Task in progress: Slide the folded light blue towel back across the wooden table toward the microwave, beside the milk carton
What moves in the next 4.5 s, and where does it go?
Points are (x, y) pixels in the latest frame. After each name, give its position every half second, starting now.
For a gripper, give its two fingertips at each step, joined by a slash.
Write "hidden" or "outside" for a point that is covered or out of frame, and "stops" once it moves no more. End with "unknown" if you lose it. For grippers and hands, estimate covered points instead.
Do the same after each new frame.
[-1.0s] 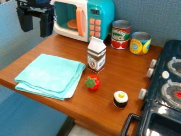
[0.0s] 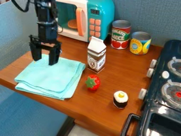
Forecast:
folded light blue towel: (51, 76) (51, 76) (54, 71) (61, 60) (63, 58) stops
black robot gripper: (37, 60)/(53, 64) (39, 69)/(55, 73) (44, 66)/(59, 70) (52, 57)/(66, 60) (50, 49)/(65, 54) (47, 43)/(63, 48) (44, 36)/(60, 42) (42, 31)/(59, 37) stops

